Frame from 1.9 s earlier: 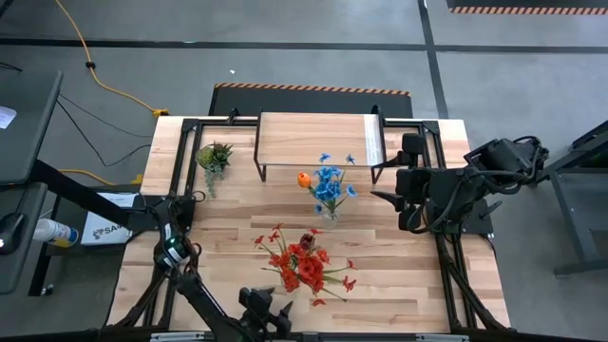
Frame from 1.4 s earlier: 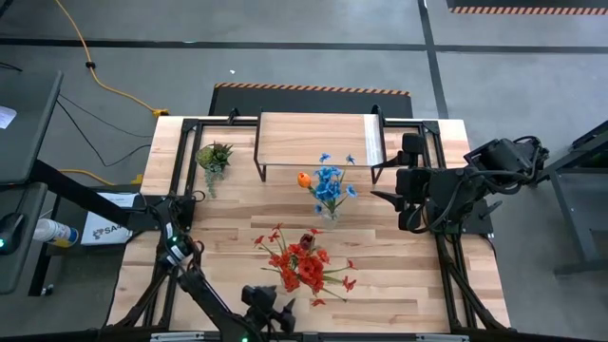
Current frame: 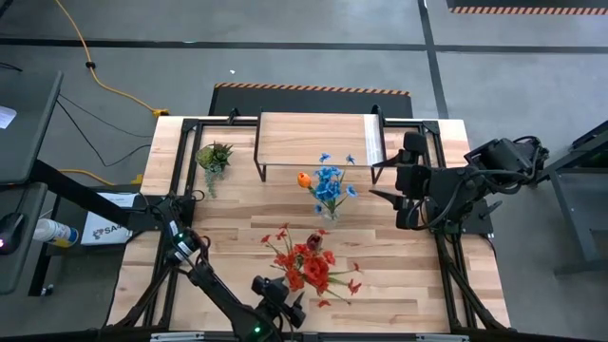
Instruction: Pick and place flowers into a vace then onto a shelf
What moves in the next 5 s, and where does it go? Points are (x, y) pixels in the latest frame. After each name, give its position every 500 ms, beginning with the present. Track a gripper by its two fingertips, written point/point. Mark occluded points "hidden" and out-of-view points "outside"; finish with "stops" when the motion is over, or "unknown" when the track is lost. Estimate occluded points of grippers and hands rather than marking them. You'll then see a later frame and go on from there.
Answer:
glass vase with red flowers: (307, 270) (308, 270) (308, 269) (304, 265) (300, 263) (288, 255) (276, 216) (263, 178) (249, 108) (248, 55) (276, 46)
robot's left gripper: (285, 276)/(304, 291) (290, 269)/(309, 284) (292, 269)/(309, 282) (292, 270)/(309, 282) (287, 268)/(304, 281) (283, 262)/(301, 276) (282, 247)/(302, 261) (273, 210)/(293, 224) (252, 138)/(274, 152) (249, 92)/(272, 104) (276, 83)/(295, 96)
robot's right gripper: (370, 190)/(372, 167) (369, 190)/(371, 168) (369, 191)/(371, 168) (369, 191)/(371, 168) (369, 191)/(371, 168) (369, 183)/(372, 160) (372, 177)/(376, 155) (376, 167)/(381, 145) (377, 161)/(384, 139) (377, 157)/(386, 136) (380, 158)/(389, 137)

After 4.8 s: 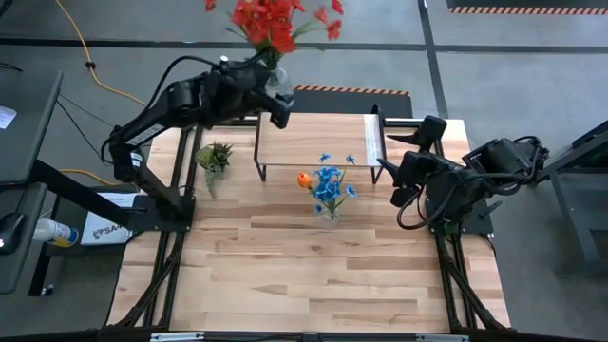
glass vase with red flowers: (269, 35) (288, 62) (279, 73) (278, 84) (276, 93) (278, 98) (281, 101) stops
robot's left gripper: (271, 82)/(290, 95) (288, 100)/(304, 114) (278, 108)/(292, 121) (276, 117)/(289, 129) (274, 125)/(286, 136) (276, 128)/(288, 139) (274, 128)/(289, 141) (274, 128)/(289, 141) (274, 128)/(288, 140) (270, 123)/(285, 136) (247, 128)/(261, 143)

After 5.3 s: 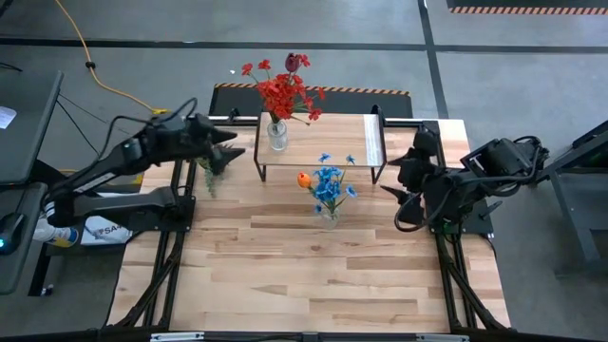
robot's left gripper: (236, 134)/(245, 149) (229, 146)/(229, 161) (230, 153)/(227, 169) (229, 160)/(226, 175) (228, 164)/(226, 179) (228, 165)/(225, 180) (228, 165)/(225, 180) (228, 165)/(225, 181) (228, 166)/(225, 182) stops
robot's right gripper: (380, 183)/(385, 162) (390, 216)/(391, 196) (400, 241)/(402, 222) (397, 270)/(402, 253) (378, 271)/(383, 255) (363, 253)/(370, 237) (356, 242)/(365, 223) (350, 254)/(358, 236) (343, 232)/(354, 215) (333, 229)/(345, 214) (329, 224)/(341, 211)

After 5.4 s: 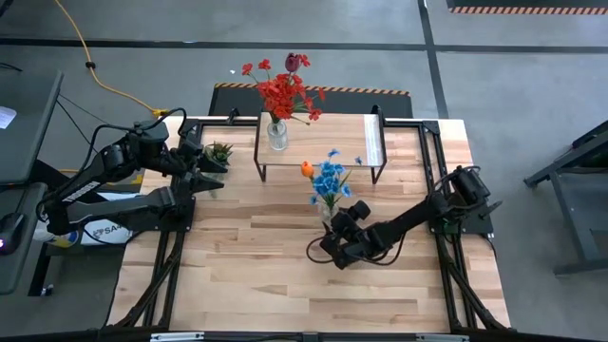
glass vase with blue flowers and orange tulip: (328, 190) (331, 185) (329, 185) (326, 186) (327, 187) (337, 187) (367, 161) (401, 106) (391, 61) (384, 33) (365, 40)
robot's right gripper: (323, 221)/(335, 208) (321, 213)/(334, 200) (322, 209)/(333, 198) (321, 209)/(332, 199) (319, 212)/(329, 201) (322, 213)/(332, 199) (344, 196)/(356, 179) (375, 150)/(390, 133) (385, 105)/(401, 88) (371, 75)/(387, 59) (346, 87)/(358, 74)

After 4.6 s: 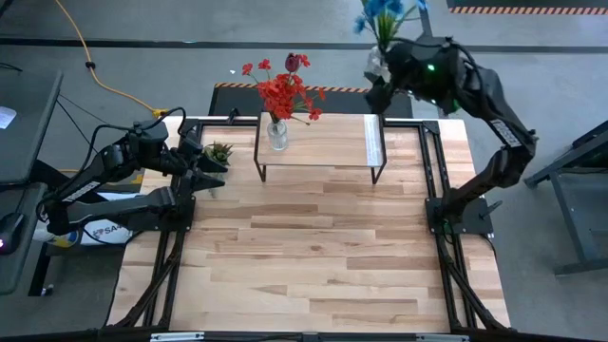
glass vase with blue flowers and orange tulip: (383, 28) (360, 43) (374, 75) (372, 89) (366, 91) (358, 96) (358, 97) (360, 98) stops
robot's right gripper: (366, 73)/(381, 58) (345, 89)/(357, 77) (363, 121)/(374, 111) (350, 129)/(362, 119) (352, 131)/(363, 121) (345, 134)/(356, 124) (346, 136)/(357, 125) (346, 138)/(357, 126) (347, 141)/(358, 130) (350, 138)/(362, 127) (358, 139)/(370, 127)

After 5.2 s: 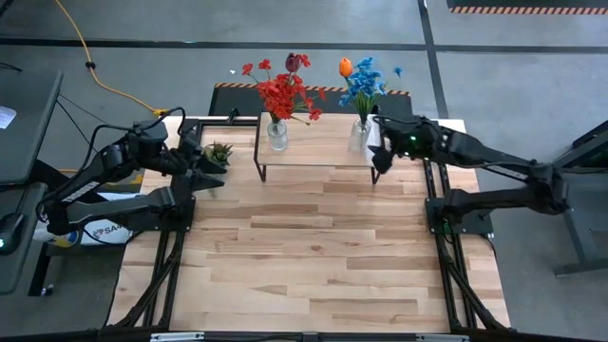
robot's left gripper: (226, 172)/(223, 184) (209, 162)/(200, 179) (201, 158)/(191, 172) (140, 154)/(126, 172) (138, 167)/(146, 182) (112, 151)/(126, 164) (118, 127)/(122, 141) (193, 148)/(193, 163) (215, 156)/(214, 170) (227, 164)/(226, 178) (230, 171)/(230, 186)
robot's right gripper: (366, 146)/(377, 134) (391, 148)/(399, 138) (417, 140)/(417, 140) (445, 130)/(445, 130) (451, 131)/(451, 131) (448, 133)/(448, 133) (450, 129)/(450, 129) stops

